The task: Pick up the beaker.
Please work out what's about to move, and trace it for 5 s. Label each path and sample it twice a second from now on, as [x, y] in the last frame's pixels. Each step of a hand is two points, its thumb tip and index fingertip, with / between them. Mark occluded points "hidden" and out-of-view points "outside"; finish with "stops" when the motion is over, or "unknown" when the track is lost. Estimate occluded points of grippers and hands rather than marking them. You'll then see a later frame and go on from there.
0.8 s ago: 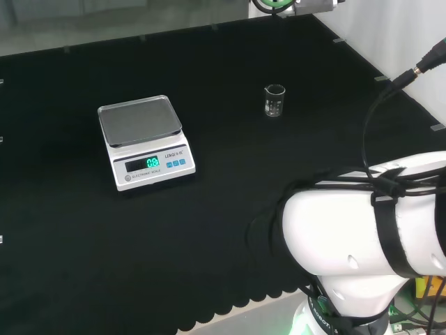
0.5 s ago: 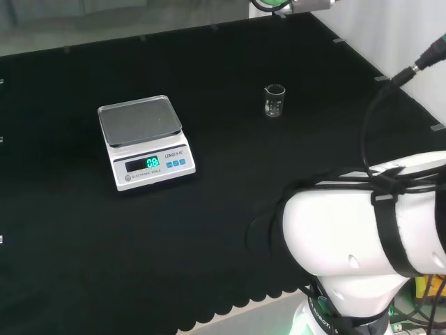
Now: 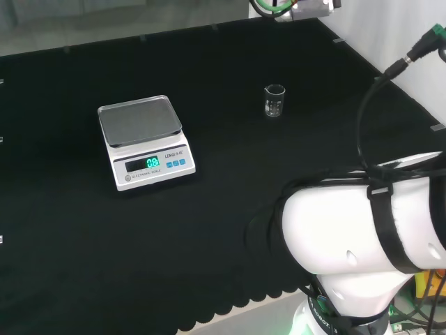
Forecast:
robot hand: outside outside [213, 21]/[270, 43] [218, 34]/[270, 52] [232, 44]/[278, 60] [250, 57]/[293, 71] [255, 70]/[296, 82] [253, 82]/[292, 91] [253, 92]/[289, 98] [257, 101]/[288, 102] [264, 106]/[290, 104]

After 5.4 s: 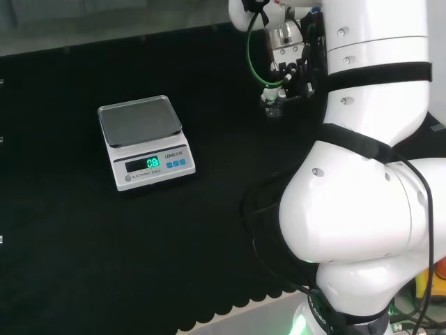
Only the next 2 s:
robot hand: [263, 104]/[288, 103] [265, 106]/[288, 103] [266, 107]/[287, 102] [264, 105]/[285, 99] [260, 101]/[283, 96]

